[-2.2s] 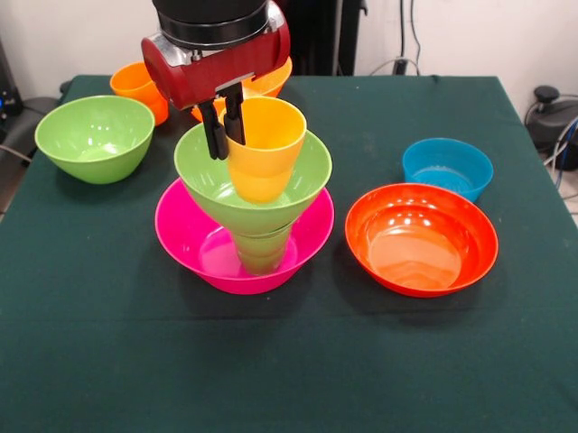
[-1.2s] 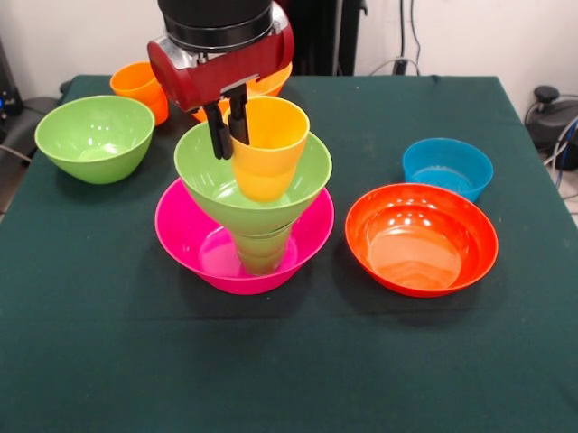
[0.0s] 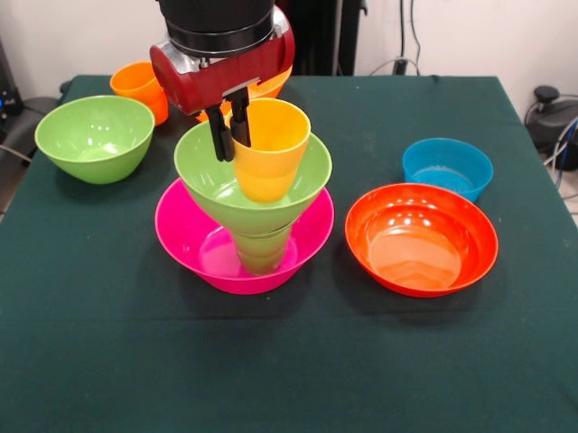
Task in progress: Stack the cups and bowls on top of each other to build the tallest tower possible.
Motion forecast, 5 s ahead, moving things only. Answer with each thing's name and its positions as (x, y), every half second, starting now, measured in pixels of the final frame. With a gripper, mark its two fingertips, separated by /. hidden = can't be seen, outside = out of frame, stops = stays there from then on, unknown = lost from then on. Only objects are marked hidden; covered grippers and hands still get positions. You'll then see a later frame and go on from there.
yellow cup: (268, 149) (268, 149) (268, 149) (268, 149) (267, 165) (263, 190) stops
gripper: (238, 153)/(238, 153) (239, 153)/(239, 153) (239, 153)/(239, 153) (239, 154)/(239, 154) (242, 152)/(236, 156) (258, 145)/(220, 164) (258, 145)/(220, 163) (254, 139)/(215, 158) (248, 127)/(208, 144) (259, 102)/(217, 119) (287, 57)/(243, 74)

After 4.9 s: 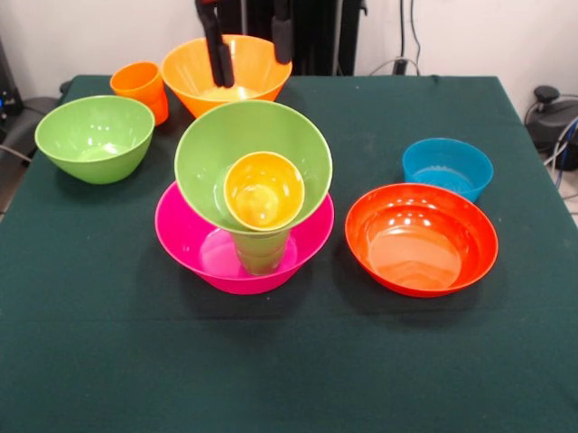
gripper: (281, 63)/(237, 81) (318, 33)/(276, 50) (365, 22)/(329, 38) (390, 36)/(357, 50) (392, 48)/(360, 59) (384, 50)/(352, 57) (386, 37)/(356, 41) (473, 6)/(440, 11) outside (548, 19)/(507, 25) (532, 48)/(488, 54)

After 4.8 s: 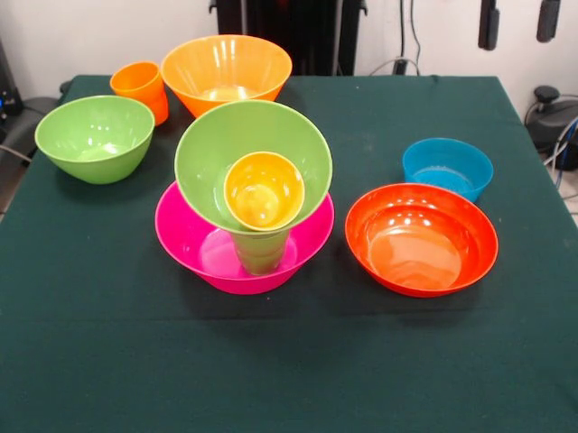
gripper: (545, 39)/(501, 46) (504, 53)/(461, 58) (476, 55)/(436, 58) (467, 63)/(428, 66) (461, 87)/(426, 92) (471, 90)/(439, 97) (510, 82)/(480, 89) (512, 80)/(484, 88) (487, 85)/(457, 91) (476, 97)/(446, 102) (468, 108)/(439, 114)

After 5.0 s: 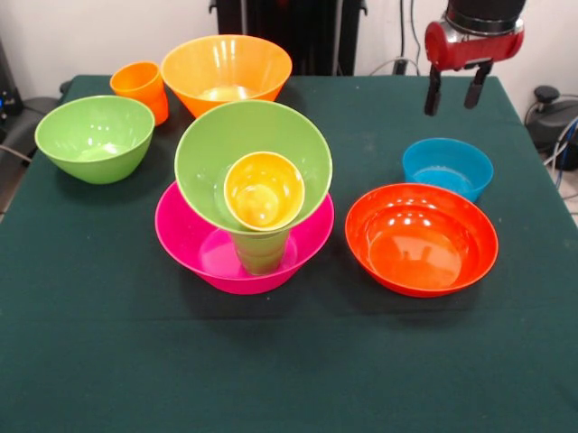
gripper: (468, 108)/(439, 114) (467, 112)/(439, 118) (485, 112)/(454, 117) (503, 130)/(470, 135) (492, 155)/(460, 161) (488, 168)/(457, 174) (498, 165)/(468, 171) (501, 163)/(470, 169) (499, 164)/(469, 170) (511, 166)/(482, 172) (518, 164)/(489, 171)

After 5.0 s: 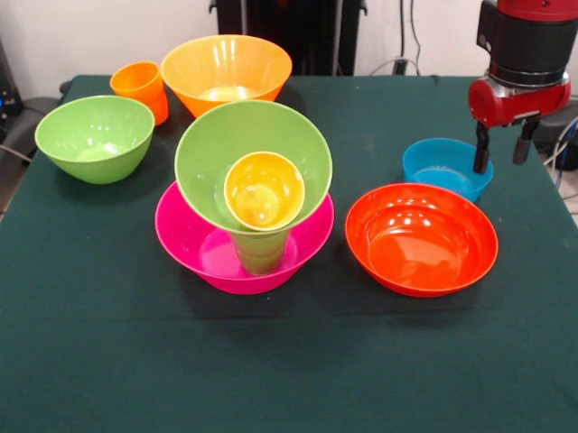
gripper: (518, 164)/(489, 171) (508, 165)/(479, 171) (498, 170)/(469, 176) (493, 177)/(464, 183) (492, 175)/(464, 181) (495, 170)/(468, 176) (497, 172)/(469, 178) (497, 176)/(470, 182) (498, 177)/(470, 184) (501, 178)/(474, 185) (502, 187)/(476, 194)

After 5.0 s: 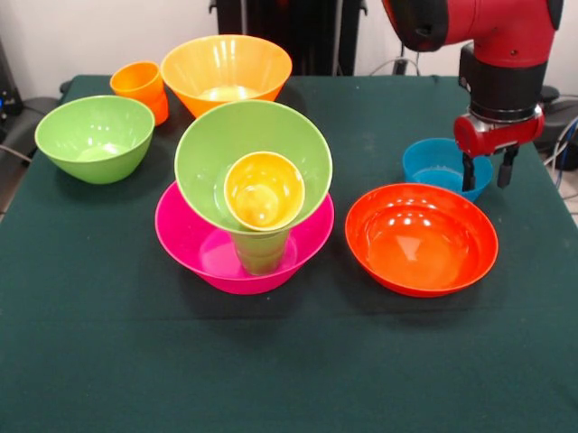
small blue bowl: (447, 174) (444, 174) (437, 176) (436, 181) (436, 178) (431, 163) (426, 147) (422, 130) (407, 112) (404, 106) (426, 108)
shallow red-orange bowl: (421, 240) (420, 241) (420, 251) (423, 265) (425, 270) stops
gripper: (501, 188)/(475, 195) (496, 187)/(471, 194) (478, 185)/(476, 186) (480, 184)/(480, 184) (478, 176)/(478, 176) (473, 159)/(473, 159) (471, 143)/(471, 143) (473, 127)/(473, 127) (450, 112)/(450, 112) (455, 107)/(455, 107) (486, 110)/(486, 110)

